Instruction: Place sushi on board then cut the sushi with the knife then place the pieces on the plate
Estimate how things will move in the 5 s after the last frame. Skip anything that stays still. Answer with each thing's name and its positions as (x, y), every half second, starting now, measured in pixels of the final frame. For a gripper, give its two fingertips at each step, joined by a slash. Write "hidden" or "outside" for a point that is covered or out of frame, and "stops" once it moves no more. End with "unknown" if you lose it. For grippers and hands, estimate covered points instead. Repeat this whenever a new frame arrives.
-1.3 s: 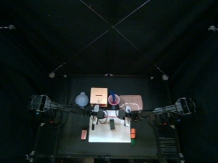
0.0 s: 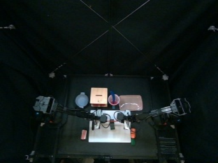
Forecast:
red knife: (113, 121) (113, 121) (113, 120) (113, 120) (113, 123) (113, 124) (113, 124) (113, 125) (113, 124) (113, 123) (113, 126)
left gripper: (108, 120)/(108, 122) (108, 121)/(108, 122) (109, 119)/(109, 120) (108, 119)/(108, 121) (107, 122)/(107, 123) (108, 123)/(108, 124) (108, 123)/(108, 125) (108, 124)/(108, 125) (108, 123)/(108, 125) (108, 123)/(108, 124) (107, 126)/(107, 127)

